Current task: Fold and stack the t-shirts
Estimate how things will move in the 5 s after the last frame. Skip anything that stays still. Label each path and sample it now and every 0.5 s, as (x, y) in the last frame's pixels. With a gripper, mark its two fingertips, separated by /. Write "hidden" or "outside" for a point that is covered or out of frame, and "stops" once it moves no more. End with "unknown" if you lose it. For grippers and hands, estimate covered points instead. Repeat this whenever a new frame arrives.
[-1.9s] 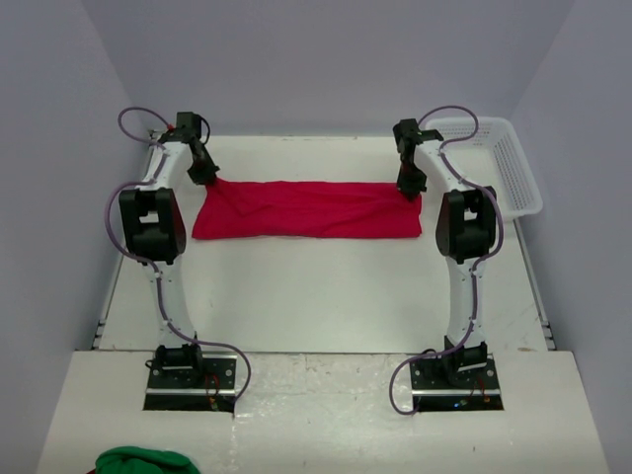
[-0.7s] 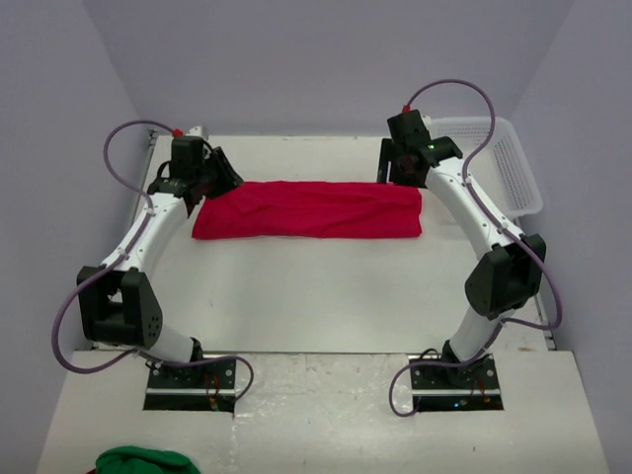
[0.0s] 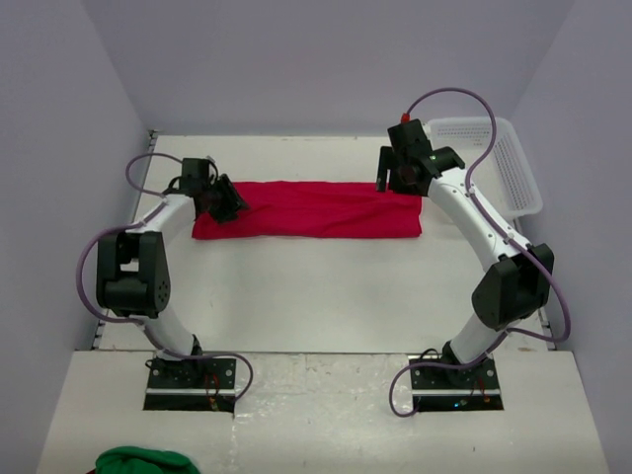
robot's left gripper: (239, 215)/(249, 208) (235, 213)/(243, 206) (237, 209)/(244, 203) (238, 209)/(244, 204) (243, 209)/(247, 205) (249, 205)/(249, 205) (256, 166)/(256, 166) (263, 191)/(273, 185) (246, 159)/(270, 150) (236, 175)/(236, 175) (232, 188)/(232, 188)
robot's right gripper: (385, 188)/(414, 190) (385, 187)/(414, 190) (385, 187)/(414, 190) (385, 187)/(414, 190) (385, 187)/(414, 190) (385, 187)/(414, 190) (384, 187)/(413, 189) (384, 186)/(413, 189) (376, 192)/(404, 193) (389, 196)/(389, 196) (371, 193)/(371, 193)

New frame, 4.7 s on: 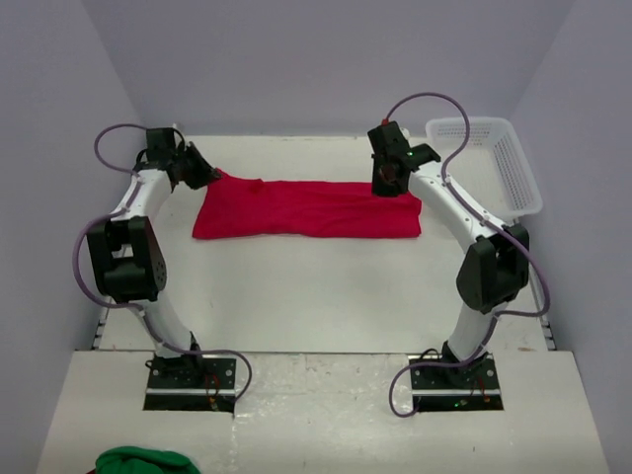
red t-shirt: (306, 207) (306, 207) (303, 208) (296, 208) (290, 208) stops
robot's left gripper: (223, 176)/(223, 176) (232, 189)/(232, 189) (225, 194)/(225, 194) (214, 195)/(214, 195) (210, 195)/(210, 195) (213, 165)/(213, 165) (238, 164)/(238, 164) (248, 170)/(248, 170) (239, 181)/(239, 181) (241, 194)/(241, 194) (246, 186)/(246, 186)
robot's right gripper: (382, 194)/(382, 194) (370, 191)/(370, 191) (371, 184)/(371, 184) (370, 193)/(370, 193) (375, 192)/(375, 192) (380, 201)/(380, 201) (384, 195)/(384, 195) (384, 204)/(384, 204) (385, 164)/(385, 164) (376, 177)/(376, 177) (368, 202)/(368, 202)

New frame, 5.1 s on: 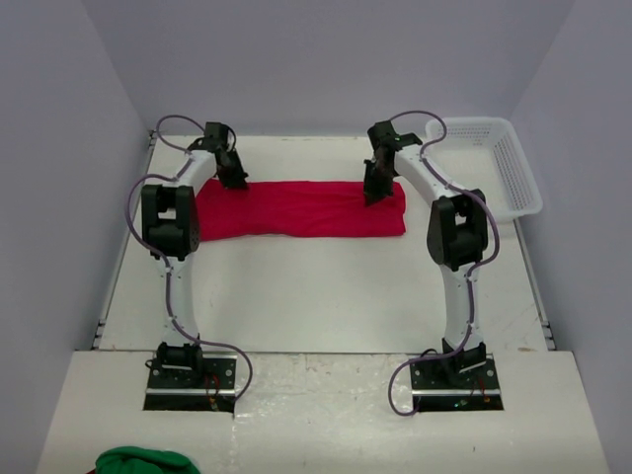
red t-shirt: (290, 209) (291, 209) (292, 210) (294, 216) (297, 232) (296, 249) stops
robot's left gripper: (247, 187)/(247, 187) (249, 188)/(249, 188) (249, 188)/(249, 188) (256, 184)/(256, 184) (282, 184)/(282, 184) (297, 188)/(297, 188) (294, 192)/(294, 192) (277, 139)/(277, 139) (261, 188)/(261, 188) stops
robot's right gripper: (367, 205)/(367, 205) (361, 214)/(361, 214) (360, 226)/(360, 226) (351, 245)/(351, 245) (326, 275)/(326, 275) (291, 306)/(291, 306) (289, 310)/(289, 310) (305, 291)/(317, 285) (334, 282)/(334, 282) (325, 295)/(325, 295) (317, 300)/(317, 300)

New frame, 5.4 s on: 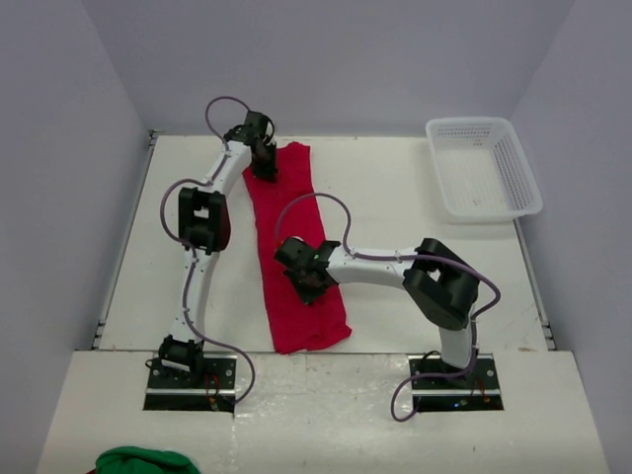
robot's left gripper: (276, 182)/(276, 182) (287, 178)/(287, 178) (276, 168)/(276, 168) (254, 136)/(257, 136) (237, 261)/(249, 258) (250, 309)/(255, 307) (245, 309)/(250, 307) (250, 313)/(254, 312) stops
robot's right gripper: (307, 301)/(307, 301) (296, 300)/(296, 300) (301, 291)/(307, 288) (305, 268)/(330, 256) (341, 309)/(364, 305) (333, 322)/(349, 326) (328, 322)/(344, 328) (323, 323)/(338, 327) (321, 326)/(334, 331) (329, 333)/(335, 335) (326, 331)/(333, 333)

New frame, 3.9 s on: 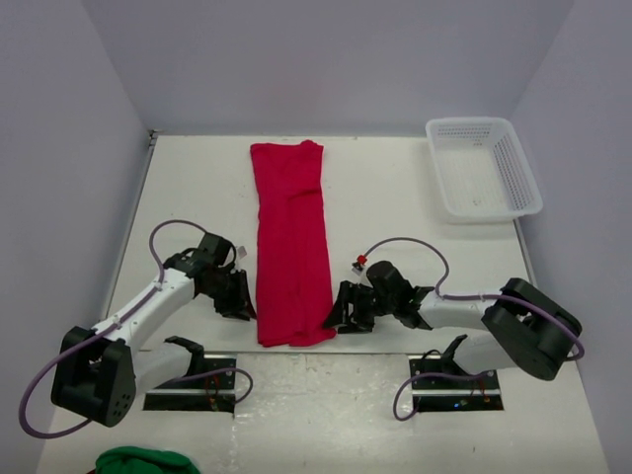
robot's left gripper: (251, 318)/(255, 316) (252, 317)/(257, 315) (253, 316)/(258, 315) (255, 312)/(259, 311) (254, 313)/(258, 312) (251, 325)/(261, 322) (254, 339)/(262, 337) (261, 340)/(269, 338) (266, 341)/(266, 341) stops
robot's right gripper: (323, 326)/(337, 331) (326, 330)/(335, 334) (326, 332)/(333, 334) (329, 329)/(337, 332) (324, 328)/(330, 330) (330, 331)/(330, 331) (330, 331)/(330, 331) (330, 330)/(330, 330) (330, 331)/(330, 331) (338, 328)/(338, 328) (341, 330)/(341, 330)

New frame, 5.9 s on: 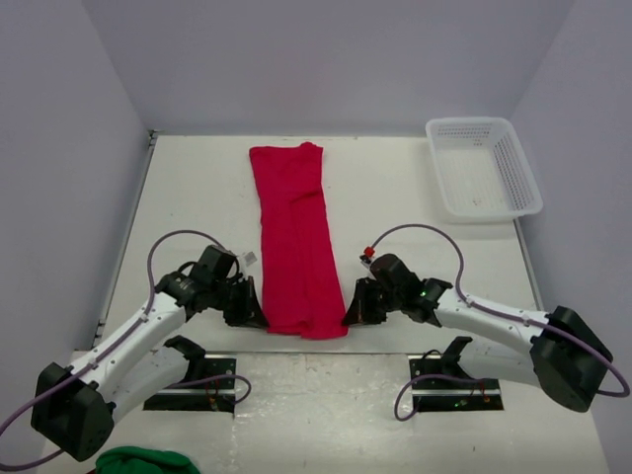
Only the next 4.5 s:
red t-shirt: (296, 243) (294, 225) (293, 217) (293, 212) (293, 208) stops
robot's left gripper: (268, 326)/(268, 326) (274, 296)/(274, 296) (263, 264)/(263, 264) (269, 237)/(269, 237) (269, 227)/(269, 227) (268, 223)/(268, 223) (268, 216)/(269, 216) (255, 202)/(273, 195) (276, 183)/(276, 183) (308, 211)/(308, 211)
robot's right gripper: (343, 323)/(343, 323) (327, 280)/(327, 280) (329, 248)/(329, 248) (324, 224)/(324, 224) (323, 214)/(323, 214) (327, 210)/(327, 210) (318, 206)/(334, 209) (317, 184)/(336, 185) (329, 200)/(329, 200) (327, 224)/(327, 224)

